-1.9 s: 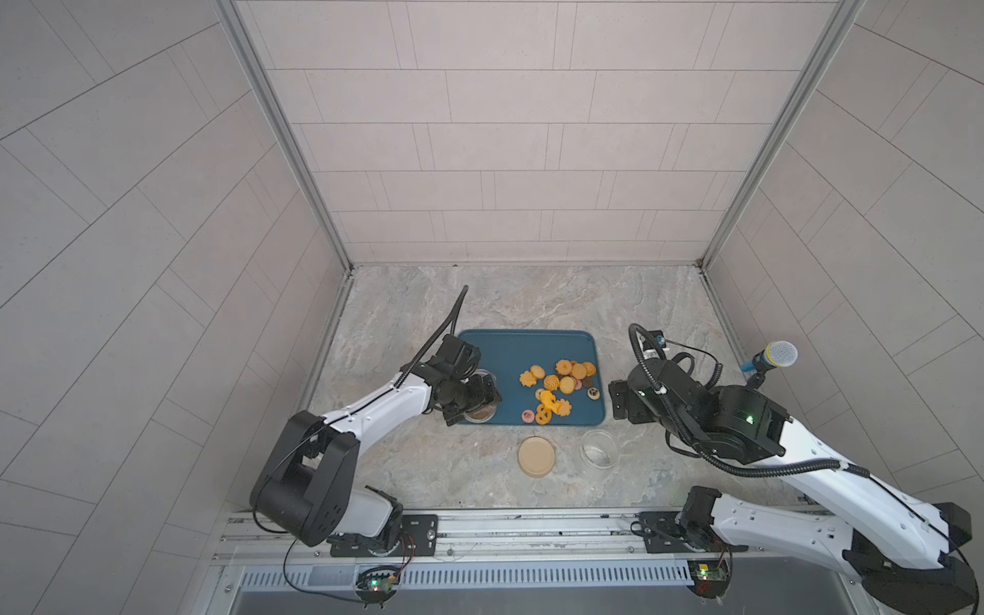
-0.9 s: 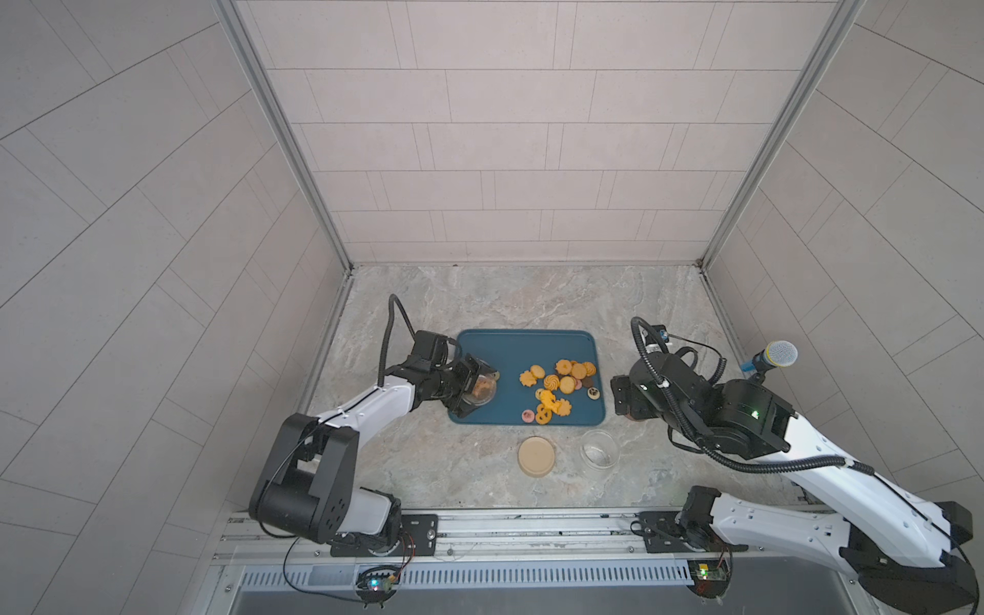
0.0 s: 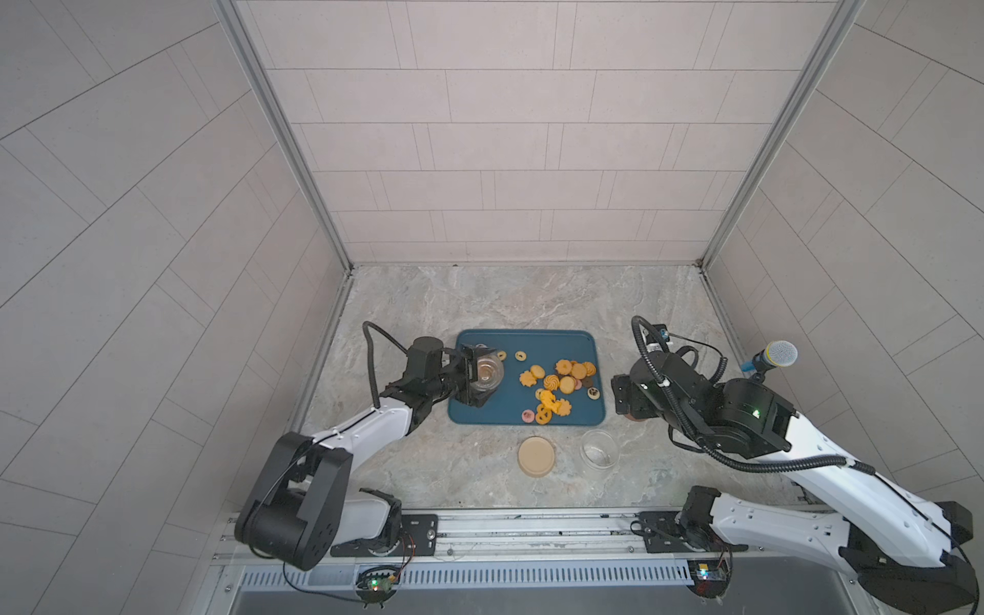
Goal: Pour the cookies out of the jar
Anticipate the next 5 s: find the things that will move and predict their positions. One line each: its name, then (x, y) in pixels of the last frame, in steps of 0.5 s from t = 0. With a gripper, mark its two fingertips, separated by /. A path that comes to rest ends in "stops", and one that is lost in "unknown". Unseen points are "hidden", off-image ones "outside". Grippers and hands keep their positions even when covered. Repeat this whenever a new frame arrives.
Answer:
clear plastic jar: (483, 371) (483, 366) (480, 374) (481, 384) (476, 362) (467, 356) (461, 369) (478, 374) (492, 387) (500, 395) (501, 400)
left gripper: (487, 395)/(486, 351) (492, 389)/(486, 344) (486, 398)/(484, 354) (486, 404)/(486, 365) (492, 374)/(468, 353) (483, 370)/(455, 356) (477, 388)/(450, 374) (493, 396)/(465, 381) (509, 413)/(478, 396) (518, 423)/(486, 406) (520, 430)/(489, 415)
right gripper: (618, 411)/(615, 380) (618, 411)/(615, 380) (617, 409)/(614, 379) (616, 408)/(613, 377) (612, 404)/(608, 373) (606, 402)/(602, 371) (590, 396)/(588, 370) (581, 395)/(575, 373) (562, 398)/(555, 380) (527, 406)/(518, 395) (512, 407)/(503, 398)

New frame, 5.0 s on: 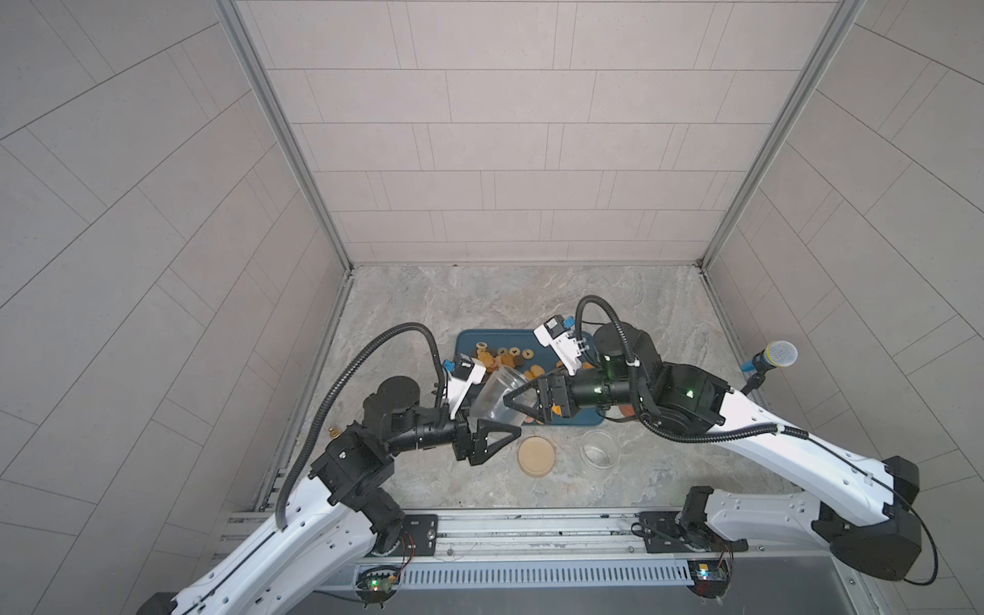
clear plastic jar: (501, 400) (501, 400) (504, 402) (507, 404) (507, 406) (540, 395) (566, 391) (533, 420) hidden hidden hidden
left gripper: (520, 430)/(489, 415) (520, 432)/(487, 415) (524, 435)/(490, 418) (526, 438)/(492, 421) (527, 440)/(492, 423) (504, 412)/(469, 391) (457, 397)/(438, 383) (440, 392)/(418, 385) (432, 390)/(409, 385) stops
right gripper: (512, 407)/(503, 398) (492, 403)/(480, 395) (495, 404)/(482, 398) (501, 407)/(489, 403) (503, 409)/(492, 404) (530, 400)/(521, 389) (553, 398)/(543, 384) (516, 447)/(534, 420) (486, 462)/(514, 433) (469, 465)/(502, 436) (469, 464)/(503, 435)

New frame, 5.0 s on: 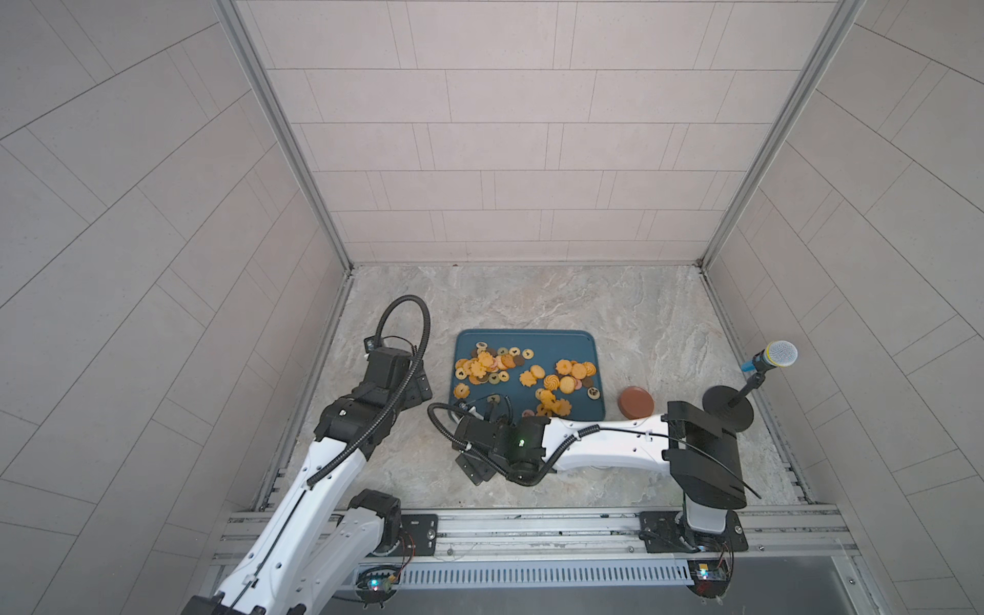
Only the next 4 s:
left gripper: (430, 389)/(407, 384) (430, 389)/(407, 384) (432, 389)/(409, 384) (435, 387)/(411, 383) (434, 376)/(406, 371) (385, 368)/(356, 368) (388, 370)/(358, 370) (413, 352)/(365, 359) (431, 346)/(375, 355)
right gripper: (469, 464)/(503, 435) (469, 461)/(506, 434) (472, 464)/(509, 435) (507, 446)/(532, 421) (614, 407)/(619, 379) (643, 371)/(672, 362) (638, 360)/(685, 357) (641, 350)/(697, 352) (640, 348)/(699, 354)

